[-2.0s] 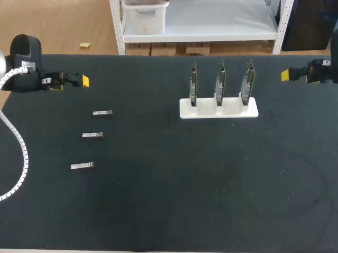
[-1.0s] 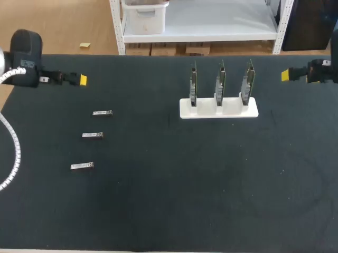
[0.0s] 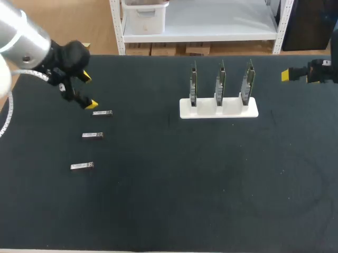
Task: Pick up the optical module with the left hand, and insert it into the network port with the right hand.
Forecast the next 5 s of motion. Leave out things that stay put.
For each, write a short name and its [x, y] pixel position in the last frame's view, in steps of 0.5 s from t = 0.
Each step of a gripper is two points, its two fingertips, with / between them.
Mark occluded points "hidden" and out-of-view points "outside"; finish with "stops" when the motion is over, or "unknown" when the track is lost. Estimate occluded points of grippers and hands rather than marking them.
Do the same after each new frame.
small silver optical module: [102, 113] [102, 113] [102, 113] [102, 112] [102, 110] [102, 109] [105, 65] [120, 17] [151, 15] [180, 21] [196, 32]
robot's left gripper: [88, 81]/[94, 105] [97, 94]/[91, 119] [97, 100]/[93, 122] [98, 104]/[96, 126] [96, 108]/[95, 123] [96, 110]/[96, 113] [96, 67]/[97, 69] [116, 16]/[118, 18] [148, 21]/[149, 23] [179, 30]/[180, 32] [195, 40]/[195, 42]

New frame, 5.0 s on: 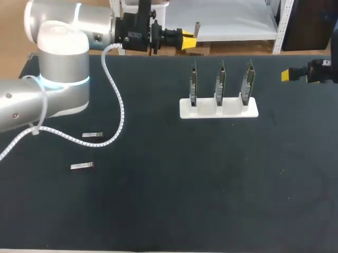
small silver optical module: [196, 32] [196, 40] [196, 43] [198, 47] [198, 50] stops
robot's left gripper: [195, 40]/[195, 42] [196, 48]/[196, 50] [195, 51]/[195, 53] [198, 55]/[198, 58] [196, 58]/[196, 60] stops
robot's right gripper: [284, 79]/[308, 81] [284, 79]/[308, 81] [284, 79]/[308, 81] [284, 79]/[308, 81] [284, 79]/[308, 81] [284, 79]/[308, 81] [282, 68]/[305, 64] [256, 47]/[273, 34] [229, 51]/[234, 32] [219, 54]/[214, 38] [211, 51]/[205, 39]

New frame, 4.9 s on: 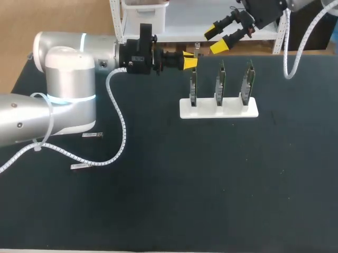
small silver optical module: [196, 52] [196, 52] [196, 52] [196, 52] [196, 52] [197, 52] [197, 54] [199, 57] [201, 59] stops
robot's left gripper: [195, 60]/[196, 62] [195, 60]/[196, 62] [195, 60]/[196, 62] [195, 60]/[196, 62] [195, 60]/[196, 62] [196, 60]/[196, 62] [196, 61]/[197, 63] [194, 57]/[197, 71] [184, 61]/[186, 78] [181, 69]/[183, 87] [182, 73]/[184, 90]
robot's right gripper: [212, 51]/[206, 39] [207, 54]/[201, 41] [202, 55]/[197, 41] [200, 58]/[195, 43] [198, 59]/[193, 44] [197, 55]/[195, 48] [196, 52]/[196, 49] [198, 53]/[198, 50] [201, 54]/[200, 51] [203, 53]/[202, 51] [203, 54]/[203, 51]

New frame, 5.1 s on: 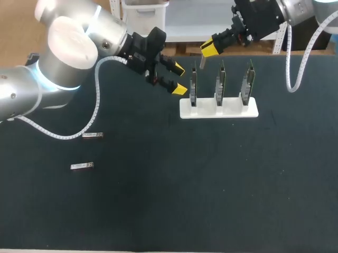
small silver optical module: [204, 60] [203, 60] [203, 60] [203, 60] [203, 61] [203, 60] [202, 60] [198, 59] [195, 61] stops
robot's right gripper: [204, 54]/[203, 51] [203, 54]/[203, 51] [202, 54]/[202, 52] [203, 54]/[202, 52] [203, 54]/[203, 52] [203, 54]/[203, 51] [202, 54]/[201, 52] [198, 53]/[198, 50] [196, 55]/[196, 53] [194, 56]/[194, 53] [193, 54]/[193, 51]

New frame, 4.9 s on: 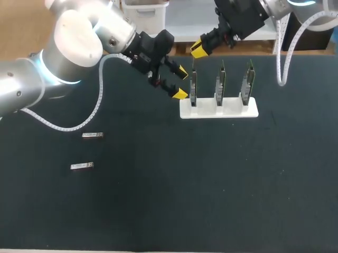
small silver optical module: [193, 60] [193, 60] [194, 63] [194, 66] [194, 69] [194, 71] [194, 72] stops
robot's right gripper: [194, 55]/[193, 52] [193, 54]/[193, 52] [193, 58]/[193, 55] [193, 61]/[192, 58] [193, 64]/[191, 53] [194, 61]/[193, 55] [192, 62]/[192, 62] [192, 65]/[192, 65] [193, 66]/[193, 66] [193, 67]/[193, 66] [192, 64]/[192, 64]

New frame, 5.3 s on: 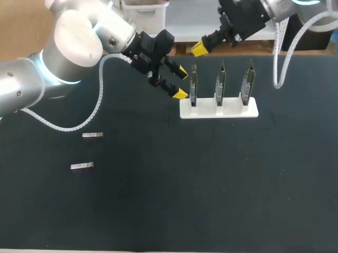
robot's left gripper: [185, 78]/[185, 96] [185, 78]/[185, 96] [185, 78]/[185, 96] [185, 78]/[185, 96] [185, 78]/[185, 96] [185, 78]/[185, 96] [185, 78]/[185, 96] [185, 78]/[185, 96] [182, 73]/[180, 93] [152, 73]/[149, 95] [117, 87]/[117, 110]
robot's right gripper: [194, 53]/[194, 53] [215, 51]/[215, 51] [229, 59]/[229, 59] [233, 63]/[233, 63] [233, 63]/[233, 63] [233, 62]/[233, 62] [234, 64]/[232, 60] [236, 71]/[231, 55] stops

